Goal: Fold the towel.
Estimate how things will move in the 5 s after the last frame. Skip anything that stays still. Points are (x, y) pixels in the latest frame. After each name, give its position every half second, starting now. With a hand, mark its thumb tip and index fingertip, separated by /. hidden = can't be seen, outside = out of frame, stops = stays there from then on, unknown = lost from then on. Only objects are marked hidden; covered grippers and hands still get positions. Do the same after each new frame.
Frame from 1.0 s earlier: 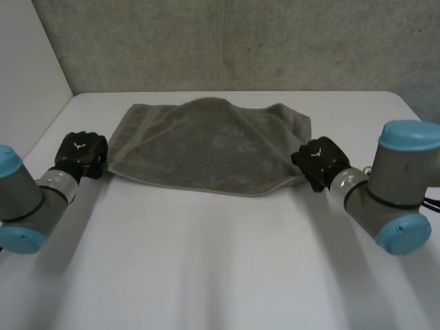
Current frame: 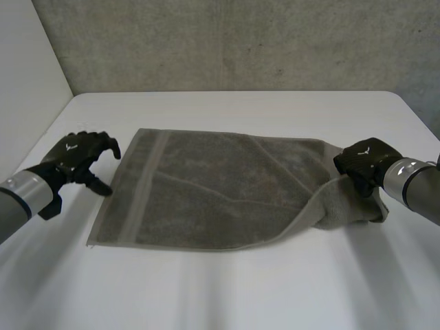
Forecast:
gray towel: (228, 190) (228, 190) (228, 190) (234, 188) (221, 190) (243, 195) (238, 187) (236, 184) (233, 182) (232, 180) (229, 182)
left hand: (109, 192)/(118, 157) (98, 248)/(118, 210) (107, 239)/(125, 208) (105, 214)/(112, 199) (68, 193)/(74, 180) (98, 203)/(104, 192) (114, 171)/(120, 160) (114, 175)/(121, 152) (113, 178)/(123, 143) (116, 188)/(128, 145) (128, 185)/(140, 141)
right hand: (357, 187)/(341, 172) (357, 197)/(339, 181) (355, 205)/(338, 191) (357, 200)/(341, 186) (380, 205)/(362, 194) (390, 177)/(371, 164) (350, 161)/(337, 144) (354, 179)/(338, 150) (359, 197)/(339, 157) (363, 213)/(343, 169) (338, 217)/(315, 171)

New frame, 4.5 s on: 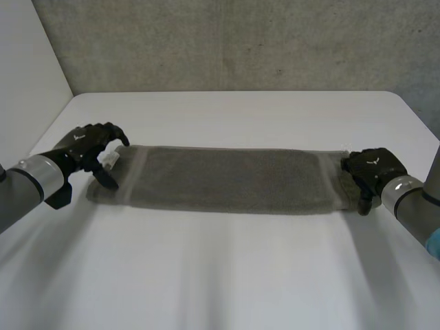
gray towel: (232, 179) (229, 182) (226, 185) (224, 187) (224, 187) (251, 196) (236, 195) (238, 202) (236, 202) (231, 203) (226, 204)
left hand: (115, 188)/(128, 145) (128, 185)/(139, 141) (140, 182)/(151, 138) (158, 189)/(170, 144) (172, 218)/(188, 177) (162, 179)/(177, 130) (172, 150)/(182, 96) (212, 199)/(223, 150) (231, 213)/(239, 167) (201, 192)/(211, 142) (171, 171)/(182, 118)
right hand: (364, 213)/(344, 168) (339, 217)/(316, 171) (314, 220)/(288, 173) (298, 228)/(272, 179) (300, 217)/(282, 190) (329, 210)/(316, 190) (227, 224)/(205, 195) (278, 206)/(259, 147) (284, 214)/(271, 160) (299, 180)/(293, 119) (315, 147)/(315, 77)

